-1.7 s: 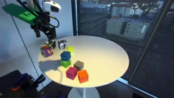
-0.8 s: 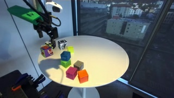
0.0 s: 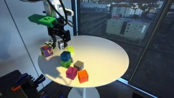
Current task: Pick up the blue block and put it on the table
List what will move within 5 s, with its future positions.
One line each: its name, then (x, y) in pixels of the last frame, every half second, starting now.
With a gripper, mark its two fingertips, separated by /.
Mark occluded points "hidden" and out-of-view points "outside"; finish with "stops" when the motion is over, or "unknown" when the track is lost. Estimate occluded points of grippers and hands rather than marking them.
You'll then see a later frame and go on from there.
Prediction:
blue block: (66, 56) (66, 56) (66, 56) (66, 56) (66, 56) (66, 56) (66, 56) (66, 56) (66, 56) (67, 54) (70, 52)
gripper: (65, 47)/(55, 43) (69, 53)/(60, 50) (70, 56)/(61, 52) (71, 56)/(62, 53) (71, 55)/(63, 52) (71, 55)/(63, 52) (71, 54)/(62, 51) (71, 55)/(62, 52) (69, 57)/(63, 55) (69, 56)/(64, 54) (73, 52)/(68, 50)

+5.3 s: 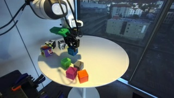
blue block: (73, 51) (74, 53) (75, 57) (76, 60) stops
gripper: (75, 52)/(70, 50) (76, 54)/(72, 52) (76, 57)/(72, 55) (77, 58)/(71, 55) (77, 57)/(70, 53) (73, 54)/(65, 50) (66, 51)/(59, 47) (60, 45)/(53, 42) (55, 36)/(47, 34) (51, 29)/(42, 27) (47, 26)/(38, 25)

